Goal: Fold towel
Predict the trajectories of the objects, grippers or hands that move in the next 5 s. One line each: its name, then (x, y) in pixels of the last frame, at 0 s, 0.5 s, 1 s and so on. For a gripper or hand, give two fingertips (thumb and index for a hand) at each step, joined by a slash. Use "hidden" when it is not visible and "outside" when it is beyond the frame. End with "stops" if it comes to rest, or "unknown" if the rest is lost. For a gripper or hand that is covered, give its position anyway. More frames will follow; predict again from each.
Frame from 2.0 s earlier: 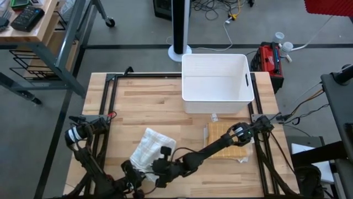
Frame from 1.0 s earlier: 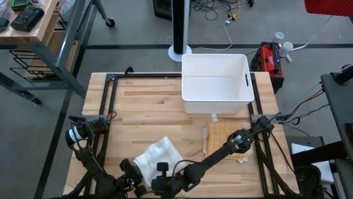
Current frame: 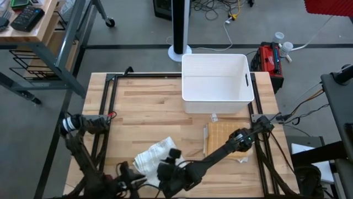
robot's left gripper: (145, 177)/(146, 180) (150, 171)/(151, 173) (136, 172)/(138, 175) (154, 180)/(155, 183) (154, 180)/(155, 182) (149, 172)/(149, 172) (140, 171)/(140, 171) (143, 168)/(143, 168) (150, 153)/(150, 153) (148, 154)/(148, 154) (152, 151)/(152, 151)
robot's right gripper: (157, 169)/(159, 163) (165, 159)/(165, 159) (167, 159)/(167, 159) (162, 169)/(162, 169) (173, 168)/(173, 168) (175, 167)/(175, 167) (180, 168)/(180, 168) (178, 165)/(178, 165) (173, 147)/(173, 147) (182, 145)/(182, 145) (177, 146)/(177, 146)

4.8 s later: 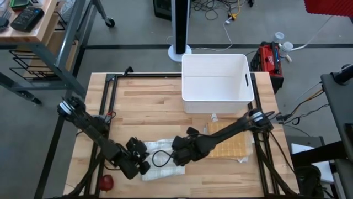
white checked towel: (163, 159) (162, 159) (162, 159) (163, 158) (164, 158) (165, 158) (165, 155) (166, 151) stops
robot's left gripper: (149, 155)/(149, 155) (152, 149)/(152, 149) (146, 147)/(146, 147) (151, 154)/(151, 154) (149, 160)/(149, 160) (145, 163)/(145, 163) (142, 166)/(142, 166) (145, 140)/(145, 140) (152, 160)/(152, 160) (135, 144)/(135, 144) (144, 153)/(144, 153)
robot's right gripper: (180, 143)/(180, 143) (174, 157)/(174, 157) (179, 156)/(179, 156) (175, 155)/(175, 155) (174, 148)/(174, 148) (180, 145)/(180, 145) (180, 148)/(180, 148) (183, 150)/(183, 150) (174, 153)/(174, 153) (176, 154)/(176, 154) (188, 139)/(188, 139)

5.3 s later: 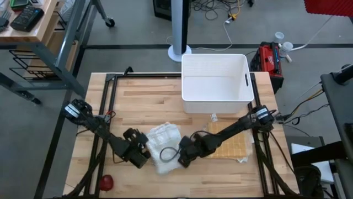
white checked towel: (165, 148) (161, 151) (162, 151) (165, 152) (167, 155) (167, 156) (169, 157) (172, 158) (173, 159) (169, 160) (169, 156)
robot's left gripper: (144, 142)/(144, 142) (137, 146)/(137, 146) (150, 151)/(150, 151) (155, 154)/(155, 154) (155, 156)/(155, 156) (156, 154)/(156, 154) (158, 152)/(158, 152) (162, 157)/(162, 157) (162, 157)/(162, 157) (162, 157)/(162, 157) (166, 153)/(166, 153)
robot's right gripper: (186, 149)/(186, 149) (188, 153)/(188, 153) (184, 158)/(184, 158) (183, 161)/(184, 158) (186, 165)/(191, 157) (188, 153)/(191, 146) (188, 152)/(192, 149) (187, 155)/(192, 151) (183, 157)/(189, 152) (169, 164)/(174, 160) (167, 159)/(167, 158)

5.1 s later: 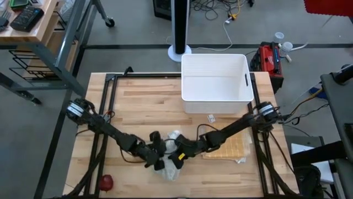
white checked towel: (170, 155) (190, 140) (205, 131) (220, 128) (227, 130) (229, 134) stops
wipes canister with yellow label: (286, 49) (286, 49) (298, 65) (308, 76) (311, 79) (305, 72) (297, 64) (292, 63) (295, 64) (298, 67) (297, 68)
pale green wipes canister: (277, 40) (277, 40) (277, 40) (277, 40) (277, 40) (277, 40) (277, 40) (284, 45) (304, 50) (313, 64) (315, 71)
hand on the left: outside outside outside outside outside outside (313, 85)/(309, 88) (306, 75)/(301, 76) (299, 67)/(294, 69) (298, 72)/(293, 73) (307, 72)/(302, 74)
hand on the right: outside (301, 51)/(296, 46) (307, 62)/(299, 57) (319, 71)/(311, 66) (321, 67)/(316, 64) (311, 57)/(305, 53) (298, 46)/(291, 39) (292, 46)/(286, 40) (313, 50)/(309, 42) (323, 62)/(316, 56) (323, 61)/(316, 56)
robot's left gripper: (169, 150)/(169, 150) (178, 128)/(178, 128) (179, 112)/(179, 112) (186, 109)/(186, 109) (187, 113)/(187, 113) (195, 118)/(195, 118) (198, 122)/(198, 122) (209, 139)/(207, 141) (214, 142)/(209, 146) (217, 143)/(214, 146) (217, 136)/(216, 137)
robot's right gripper: (168, 157)/(168, 156) (186, 144)/(187, 143) (206, 133)/(206, 133) (217, 132)/(218, 132) (227, 134)/(227, 134) (229, 141)/(231, 140) (243, 158)/(251, 151) (247, 154)/(252, 145) stops

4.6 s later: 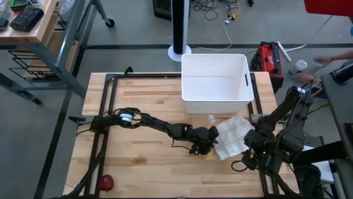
white checked towel: (232, 137) (232, 134) (228, 132) (222, 132) (220, 132) (220, 132) (221, 131) (218, 132) (211, 135) (206, 139) (205, 143)
yellow checked towel: (225, 142) (224, 140) (221, 139) (218, 139) (217, 139) (217, 139) (217, 139) (214, 140) (208, 143) (205, 144) (204, 145)
pale green wipes canister: (313, 69) (315, 72) (315, 74) (325, 62) (341, 48) (335, 57) (322, 67) (317, 72) stops
hand on the left: (298, 74)/(293, 76) (309, 72)/(304, 74) (316, 70)/(312, 72) (318, 69)/(314, 71) outside outside (322, 62)/(318, 66) (321, 66)/(317, 69) (325, 65)/(321, 67) (325, 63)/(321, 65) (323, 58)/(316, 61)
hand on the right: (322, 66)/(314, 60) (323, 59)/(316, 55) (325, 60)/(320, 57) (337, 61)/(333, 56) (349, 53)/(346, 44) (347, 52)/(343, 47) (343, 51)/(337, 50) (339, 54)/(333, 54) (340, 53)/(335, 51) (344, 48)/(339, 45) (340, 53)/(334, 48)
robot's left gripper: (218, 142)/(214, 146) (216, 134)/(216, 135) (210, 132)/(210, 132) (201, 134)/(200, 135) (198, 131)/(195, 134) (196, 137)/(194, 139) (200, 137)/(199, 140) (201, 123)/(201, 126) (192, 110)/(193, 113) (169, 133)/(169, 136) (172, 132)/(172, 135)
robot's right gripper: (243, 153)/(249, 144) (246, 153)/(251, 145) (244, 154)/(249, 148) (241, 151)/(246, 146) (231, 147)/(233, 140) (228, 146)/(229, 139) (228, 144)/(228, 139) (227, 142)/(227, 142) (219, 138)/(219, 138) (209, 145)/(209, 145) (205, 162)/(206, 159)

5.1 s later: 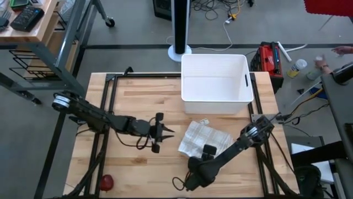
white checked towel: (205, 143) (206, 143) (208, 144) (206, 146) (206, 146) (205, 146) (201, 151) (196, 155) (196, 155) (196, 156) (192, 157)
hand on the left: (322, 56)/(315, 60) (324, 60)/(319, 62) (301, 85)/(296, 89) (326, 64)/(322, 67) outside outside outside outside outside outside outside
robot's left gripper: (174, 132)/(174, 135) (192, 142)/(191, 145) (197, 150)/(196, 152) (190, 146)/(189, 148) (190, 143)/(189, 146) (192, 145)/(191, 148) (188, 144)/(187, 147) (176, 145)/(175, 148) (187, 149)/(187, 152) (186, 154)/(186, 157) (179, 155)/(179, 155)
robot's right gripper: (205, 163)/(206, 159) (213, 162)/(216, 155) (213, 159)/(214, 157) (229, 162)/(229, 162) (233, 148)/(233, 148) (223, 131)/(223, 131) (219, 149)/(219, 149) (218, 151)/(218, 151) (217, 152)/(217, 152) (208, 154)/(208, 154) (211, 153)/(211, 153)

